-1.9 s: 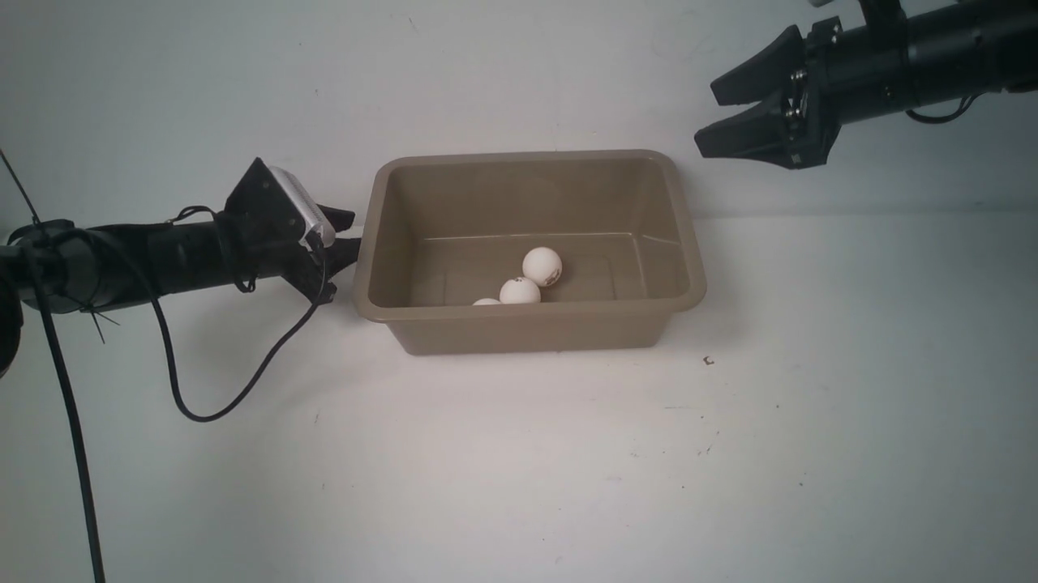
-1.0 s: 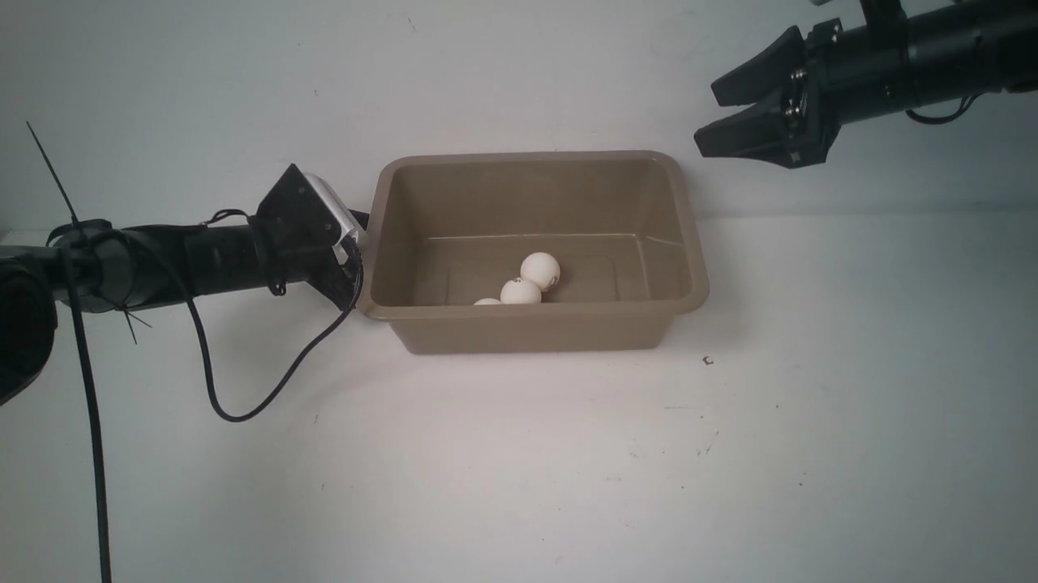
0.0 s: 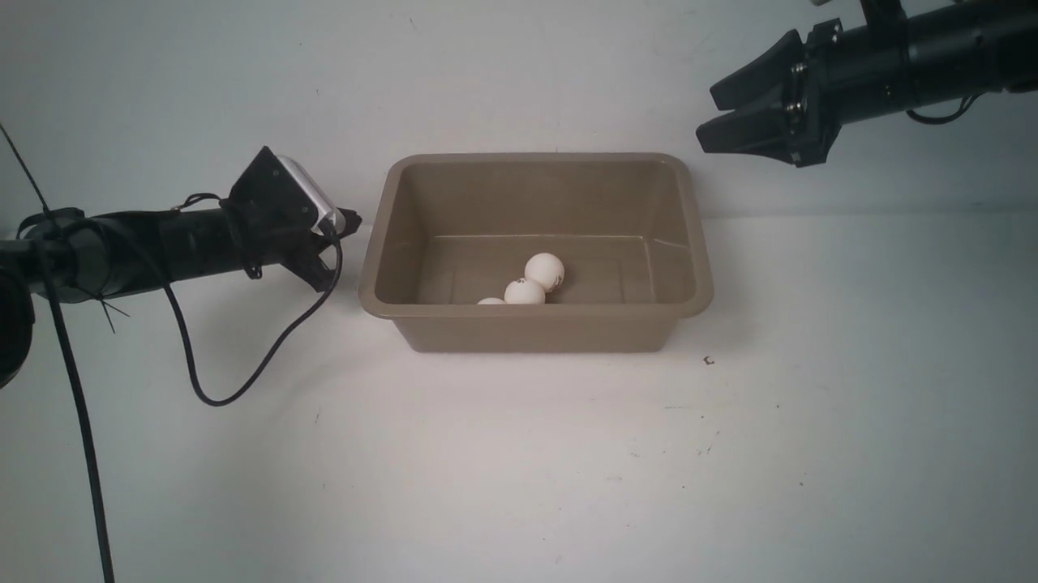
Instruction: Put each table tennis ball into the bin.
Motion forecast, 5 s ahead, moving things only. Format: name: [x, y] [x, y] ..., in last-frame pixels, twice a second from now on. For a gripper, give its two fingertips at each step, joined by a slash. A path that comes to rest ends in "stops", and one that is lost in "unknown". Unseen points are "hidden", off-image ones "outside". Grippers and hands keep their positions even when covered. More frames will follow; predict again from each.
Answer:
white table tennis ball: hidden hidden hidden hidden hidden hidden [472, 209] [488, 235] [455, 235] [441, 235] [441, 235]
white table tennis ball: [524, 298] [524, 298] [524, 298] [524, 298] [524, 298] [524, 298] [524, 298] [534, 301] [582, 315] [595, 319] [563, 317]
robot's left gripper: [360, 221]/[360, 221] [356, 204]/[379, 233] [365, 207]/[390, 239] [386, 209]/[410, 241] [390, 216]/[406, 236] [346, 181]/[363, 200] [406, 164]/[416, 187] [481, 210]/[497, 245] [425, 101]/[462, 133] [419, 55]/[460, 83] [426, 41]/[469, 61]
robot's right gripper: [701, 135]/[711, 101] [701, 135]/[711, 101] [701, 135]/[711, 101] [701, 135]/[711, 101] [702, 138]/[712, 103] [702, 138]/[712, 104] [702, 138]/[712, 104] [702, 138]/[712, 103] outside outside outside

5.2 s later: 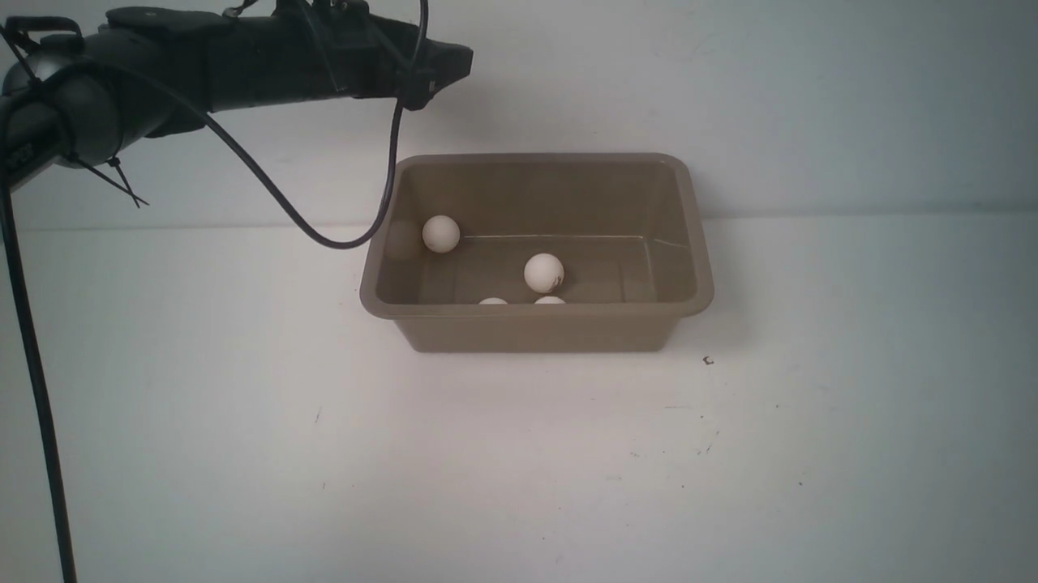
robot's left gripper: [426, 37]/[470, 56] [433, 24]/[476, 38] [436, 24]/[479, 38] [443, 26]/[484, 40] [487, 17]/[521, 25] [512, 15]/[541, 28] outside outside outside outside/[80, 573] outside/[77, 578]
robot's right gripper: outside outside outside [1018, 469]/outside [994, 503]/outside [969, 547]/[1030, 511] [960, 572]/[1017, 533] stops

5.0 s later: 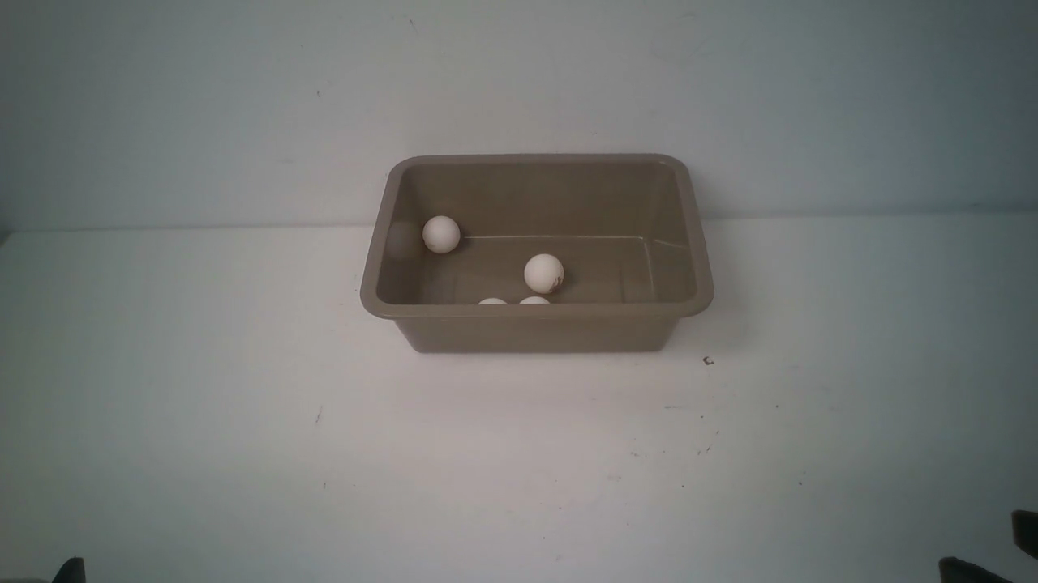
robot's left gripper: outside/[77, 578] outside stops
robot's right gripper: [958, 575]/[1016, 536] [958, 575]/[1016, 536] [958, 575]/[1016, 536] [958, 575]/[1016, 536] [958, 575]/[1016, 536] [985, 544]/outside outside outside outside outside outside

